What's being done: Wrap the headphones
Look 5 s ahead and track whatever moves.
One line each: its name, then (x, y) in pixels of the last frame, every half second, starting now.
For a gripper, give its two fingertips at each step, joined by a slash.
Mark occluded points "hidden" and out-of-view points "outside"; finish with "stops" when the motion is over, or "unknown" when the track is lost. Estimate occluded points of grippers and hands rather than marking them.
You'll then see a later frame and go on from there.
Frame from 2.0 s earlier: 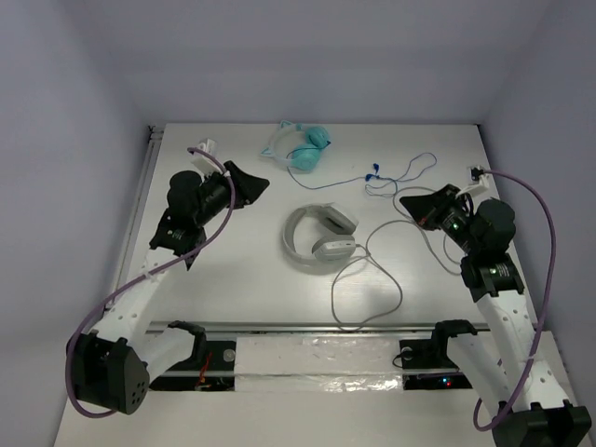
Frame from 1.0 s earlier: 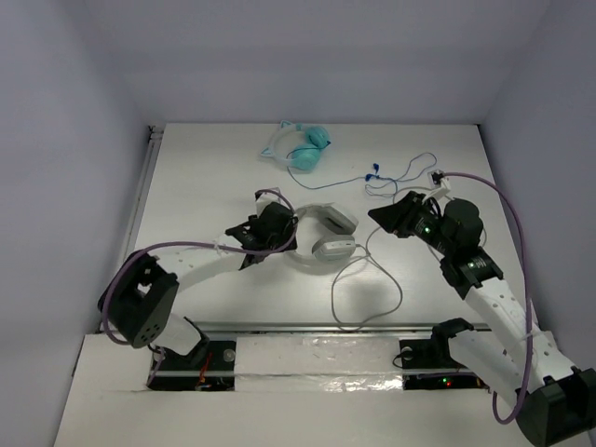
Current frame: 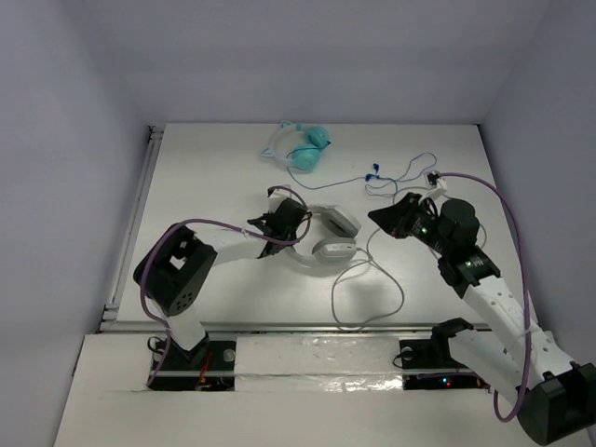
white wired headphones: (323, 237) (304, 202) (286, 153) (282, 130) (281, 145) (283, 149) (285, 130) (285, 119) (272, 130) (241, 138) (240, 140)
robot's left gripper: (284, 235)/(288, 234) (248, 164)/(253, 163) (233, 139)/(238, 138) (232, 114)/(237, 113) (239, 146)/(244, 145) (246, 146)/(250, 145) (249, 125)/(252, 123) (248, 118)/(251, 116) (236, 131)/(239, 129) (204, 166)/(207, 163) (197, 158)/(200, 155)
robot's right gripper: (368, 213)/(368, 213) (349, 208)/(354, 207) (321, 211)/(333, 206) (332, 218)/(332, 218) (338, 173)/(338, 173) (317, 197)/(329, 195) (308, 208)/(319, 205) (292, 215)/(297, 215) (288, 228)/(288, 228) (324, 264)/(324, 264) (333, 254)/(333, 254)

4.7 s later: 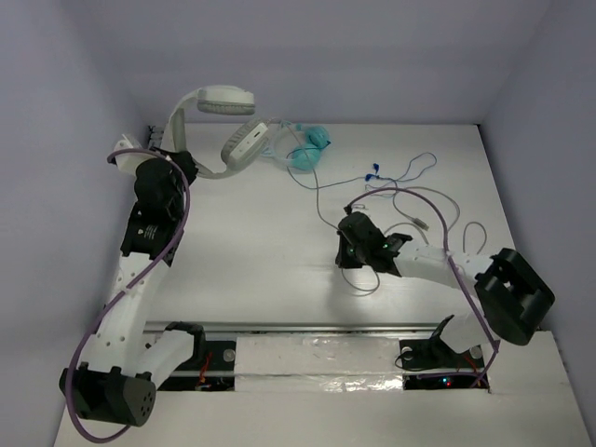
white wired headphones: (221, 129) (256, 149) (299, 182) (322, 207) (327, 218) (328, 223) (328, 228) (329, 232) (331, 219) (319, 198) (298, 168)
robot's left gripper: (183, 156)/(186, 152) (215, 165)/(219, 162) (268, 178)/(272, 177) (289, 193)/(293, 194) (299, 193)/(303, 194) (300, 204)/(304, 205) (313, 205)/(316, 207) (314, 199)/(317, 201) (315, 179)/(317, 181) (309, 170)/(311, 171) (289, 145)/(290, 145)
robot's right gripper: (336, 260)/(336, 260) (332, 256)/(332, 256) (321, 234)/(321, 234) (347, 208)/(347, 208) (366, 192)/(366, 192) (371, 189)/(371, 189) (375, 195)/(375, 195) (373, 202)/(374, 202) (355, 210)/(359, 209) (346, 206)/(353, 205) (326, 218)/(335, 214)

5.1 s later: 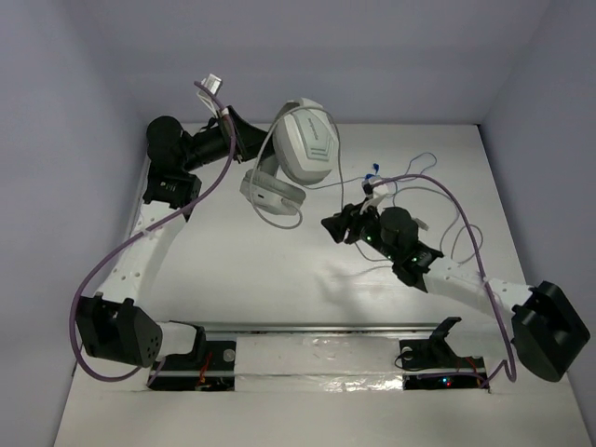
white wired headphones: (292, 158) (275, 128) (266, 112) (275, 130) (277, 148) (282, 168) (288, 201) (293, 223) (300, 229) (309, 223) (319, 210)
robot's left gripper: (285, 140)/(286, 139) (262, 121)/(262, 120) (238, 125)/(239, 122) (232, 151)/(235, 147) (232, 160)/(236, 158) (233, 170)/(238, 169) (258, 192)/(264, 192) (251, 207)/(257, 207) (261, 211)/(266, 212) (271, 198)/(276, 200) (282, 181)/(287, 182)
robot's right gripper: (322, 219)/(333, 215) (316, 233)/(325, 230) (298, 257)/(298, 257) (283, 272)/(283, 272) (302, 261)/(302, 261) (292, 251)/(292, 251) (288, 231)/(288, 231) (316, 213)/(316, 213) (341, 186)/(341, 186) (351, 185)/(352, 185) (326, 206)/(331, 205)

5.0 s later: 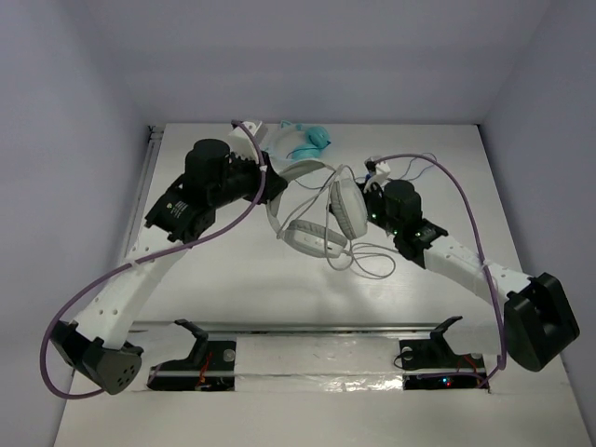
white wired headphones: (319, 210) (308, 170) (298, 136) (284, 129) (294, 144) (310, 205) (312, 239) (321, 244) (323, 231) (323, 211) (323, 183)
robot's left gripper: (282, 180)/(287, 182) (270, 150)/(274, 151) (254, 121)/(259, 119) (237, 121)/(242, 119) (250, 150)/(254, 148) (275, 197)/(280, 197) (277, 214)/(282, 216) (289, 220)/(293, 222) (296, 215)/(300, 217) (291, 184)/(295, 186) (285, 145)/(289, 146)
robot's right gripper: (326, 206)/(331, 205) (318, 226)/(323, 225) (305, 251)/(310, 249) (287, 283)/(289, 282) (277, 286)/(277, 286) (309, 245)/(309, 245) (341, 224)/(341, 224) (361, 208)/(361, 208) (360, 206)/(372, 204) (338, 217)/(353, 215) (322, 221)/(334, 218)

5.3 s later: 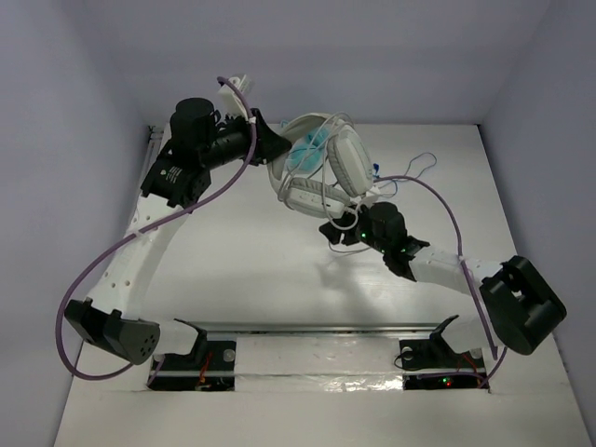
white wired headphones: (323, 167) (319, 148) (302, 144) (293, 161) (301, 202) (305, 233) (321, 242) (325, 226) (326, 207) (329, 191) (333, 187)
robot's left gripper: (287, 142)/(291, 143) (281, 129)/(286, 129) (260, 122)/(265, 120) (237, 154)/(242, 153) (262, 184)/(267, 185) (270, 220)/(275, 222) (289, 217)/(293, 219) (291, 219)/(295, 222) (280, 188)/(285, 190) (289, 158)/(294, 160) (293, 157)/(299, 159)
robot's right gripper: (319, 227)/(331, 225) (316, 239)/(316, 239) (299, 262)/(299, 262) (290, 281)/(290, 281) (309, 252)/(309, 252) (336, 237)/(336, 237) (352, 214)/(353, 213) (362, 202)/(368, 201) (349, 209)/(355, 208) (340, 215)/(352, 214) (337, 214)/(343, 214)

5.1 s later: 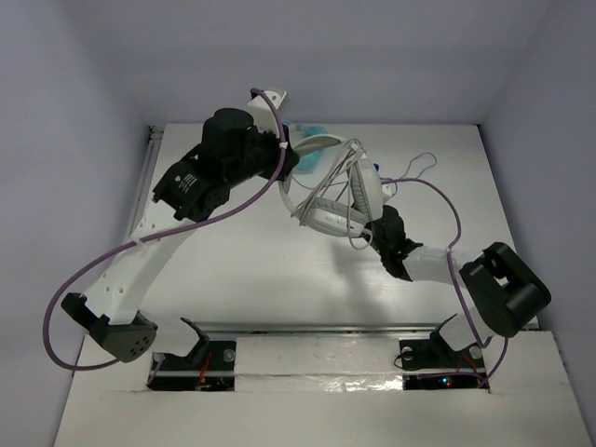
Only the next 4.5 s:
white wired headphones: (333, 186) (324, 155) (320, 173) (319, 200) (321, 219) (325, 228) (328, 236) (330, 242) (331, 246) (336, 242)
robot's left gripper: (293, 155)/(298, 157) (281, 145)/(286, 144) (266, 161)/(271, 159) (276, 198)/(281, 196) (283, 221)/(287, 219) (283, 225)/(287, 224) (284, 231)/(289, 230) (285, 236)/(290, 235) (286, 237)/(291, 237) (296, 232)/(301, 232)
robot's right gripper: (337, 214)/(338, 214) (317, 227)/(317, 227) (296, 244)/(296, 244) (288, 237)/(288, 237) (297, 237)/(297, 237) (302, 231)/(305, 234) (306, 223)/(312, 230) (312, 213)/(322, 222) (320, 208)/(329, 214) (351, 207)/(351, 207)

